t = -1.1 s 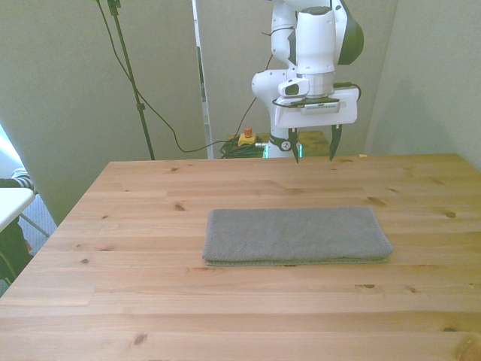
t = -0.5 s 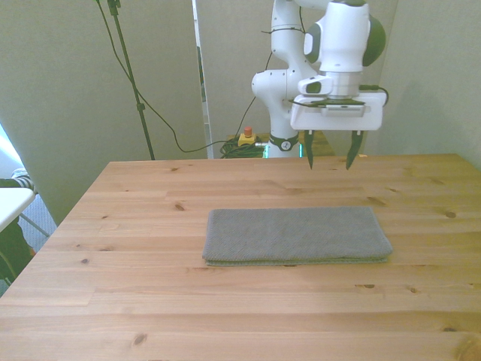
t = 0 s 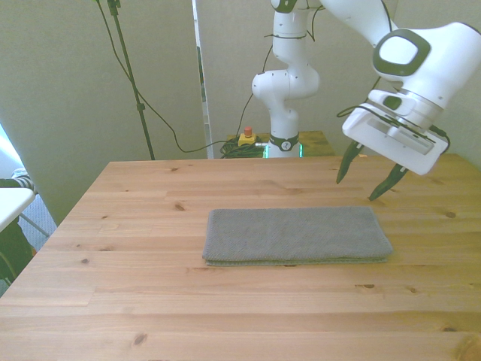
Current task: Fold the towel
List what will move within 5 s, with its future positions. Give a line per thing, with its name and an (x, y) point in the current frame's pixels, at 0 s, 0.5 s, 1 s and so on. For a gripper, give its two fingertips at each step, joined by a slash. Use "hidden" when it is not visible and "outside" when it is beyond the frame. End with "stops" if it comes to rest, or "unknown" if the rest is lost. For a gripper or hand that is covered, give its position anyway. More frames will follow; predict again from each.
gray towel: (296, 236) (296, 236) (296, 236) (296, 236) (296, 236) (296, 236) (293, 234) (279, 229) (263, 227) (258, 227) (257, 225)
gripper: (338, 181)/(369, 196) (370, 198)/(395, 217) (376, 214)/(399, 233) (354, 214)/(376, 234) (351, 218)/(369, 234) (354, 223)/(365, 231) (353, 218)/(354, 218) (329, 194)/(329, 194) (281, 186)/(281, 186) (252, 195)/(252, 195) (249, 201)/(249, 201)

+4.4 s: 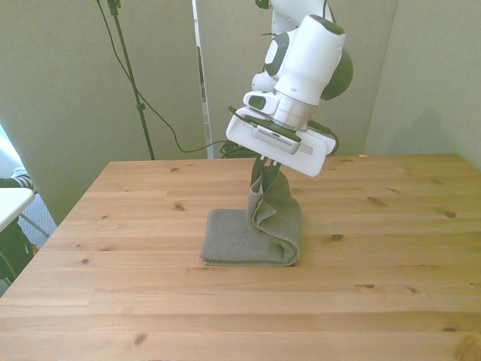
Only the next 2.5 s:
gripper: (255, 194)/(255, 194) (240, 197)/(240, 197) (268, 192)/(268, 192) (254, 190)/(254, 190) (236, 199)/(236, 199) (228, 196)/(236, 194)

